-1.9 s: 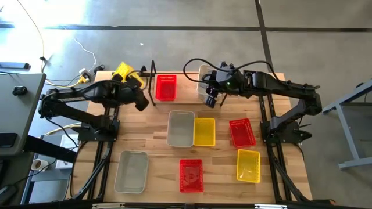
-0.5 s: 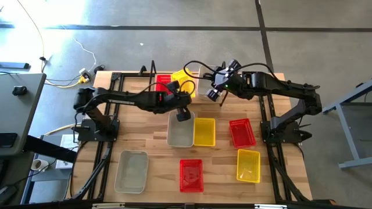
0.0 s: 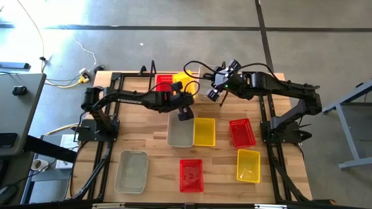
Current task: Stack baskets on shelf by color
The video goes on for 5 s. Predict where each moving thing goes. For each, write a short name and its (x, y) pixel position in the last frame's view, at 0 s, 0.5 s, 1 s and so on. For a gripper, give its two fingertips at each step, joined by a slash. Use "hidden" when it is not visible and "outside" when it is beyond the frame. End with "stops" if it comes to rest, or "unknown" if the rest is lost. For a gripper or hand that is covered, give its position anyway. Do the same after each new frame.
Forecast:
robot's left gripper: (188, 98)/(188, 98) (189, 97)/(189, 97) (188, 99)/(188, 99) (188, 100)/(188, 100) (187, 102)/(187, 102) (186, 100)/(187, 101) (187, 99)/(187, 101) (180, 98)/(180, 100) (165, 105)/(165, 107) (160, 113)/(161, 115) (160, 113)/(160, 115)
robot's right gripper: (211, 78)/(213, 74) (210, 78)/(213, 74) (210, 78)/(213, 74) (210, 79)/(212, 76) (210, 79)/(212, 76) (209, 80)/(212, 76) (209, 81)/(211, 77) (205, 84)/(208, 81) (195, 96)/(197, 92) (184, 105)/(185, 102) (184, 107)/(185, 104)

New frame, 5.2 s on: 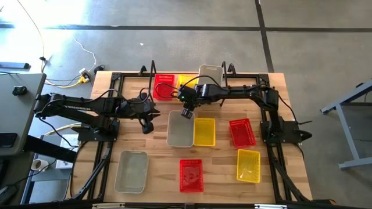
gray plastic basket: (181, 129) (181, 129) (181, 129) (181, 129) (181, 129) (181, 129) (181, 129) (181, 129) (179, 127) (177, 125) (186, 100)
robot's right gripper: (186, 105)/(187, 102) (188, 102)/(190, 99) (187, 109)/(188, 105) (189, 101)/(190, 98) (186, 113)/(187, 110) (186, 138)/(186, 134) (183, 149)/(183, 142) (184, 152)/(185, 145) (184, 148)/(184, 148) (182, 143)/(182, 143) (188, 123)/(188, 123)

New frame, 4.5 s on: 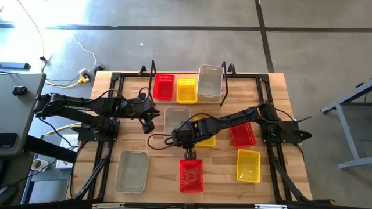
gray plastic basket: (177, 125) (186, 100) (196, 78) (211, 69) (212, 74) (212, 74) (211, 75) (211, 76) stops
robot's right gripper: (182, 143)/(182, 143) (188, 123)/(188, 123) (202, 96)/(202, 96) (212, 86)/(212, 86) (213, 92)/(213, 92) (214, 92)/(214, 92) (214, 94)/(214, 94) (214, 94)/(214, 94) (213, 95)/(213, 95) (214, 95)/(214, 93) (214, 93)/(215, 90)

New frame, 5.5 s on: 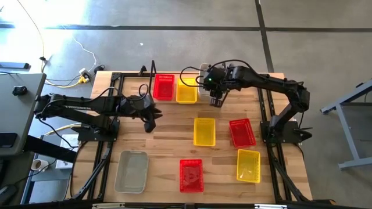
red plastic basket: (191, 175) (191, 175) (191, 175) (191, 175) (191, 175) (191, 175) (191, 175) (191, 175) (191, 174) (193, 173) (188, 168)
robot's left gripper: (161, 113)/(162, 116) (166, 130)/(167, 135) (173, 153)/(172, 159) (177, 174)/(176, 181) (184, 187)/(183, 194) (185, 187)/(184, 194) (186, 189)/(185, 195) (186, 189)/(184, 195) (185, 186)/(185, 192) (184, 188)/(184, 188) (179, 183)/(179, 183)
robot's right gripper: (210, 93)/(211, 89) (207, 101)/(208, 97) (205, 105)/(207, 101) (204, 110)/(206, 106) (203, 112)/(205, 109) stops

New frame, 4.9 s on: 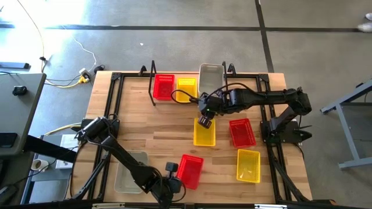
red plastic basket: (189, 171) (182, 155) (174, 138) (167, 121) (164, 107) (165, 95) (164, 87) (164, 85) stops
robot's left gripper: (180, 184)/(180, 184) (174, 177)/(174, 177) (166, 149)/(166, 149) (160, 135)/(160, 135) (157, 120)/(157, 120) (158, 108)/(158, 108) (157, 98)/(157, 98) (156, 96)/(156, 96) stops
robot's right gripper: (202, 111)/(204, 107) (201, 112)/(202, 108) (200, 109)/(201, 105) (201, 105)/(203, 101) stops

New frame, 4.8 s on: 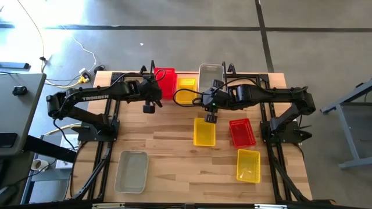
robot's left gripper: (157, 94)/(157, 94) (158, 96)/(158, 96) (158, 95)/(158, 97) (158, 92)/(158, 96) (160, 91)/(161, 96) (163, 103)/(162, 109) (162, 116)/(161, 121) (161, 121)/(161, 126) stops
robot's right gripper: (202, 103)/(203, 99) (202, 103)/(203, 99) (202, 103)/(203, 99) (202, 103)/(203, 99) (203, 106)/(204, 101) (207, 122)/(207, 118) (207, 141)/(207, 137) (206, 147)/(206, 143) (209, 148)/(209, 144) (209, 145)/(209, 144) (204, 145)/(204, 145)

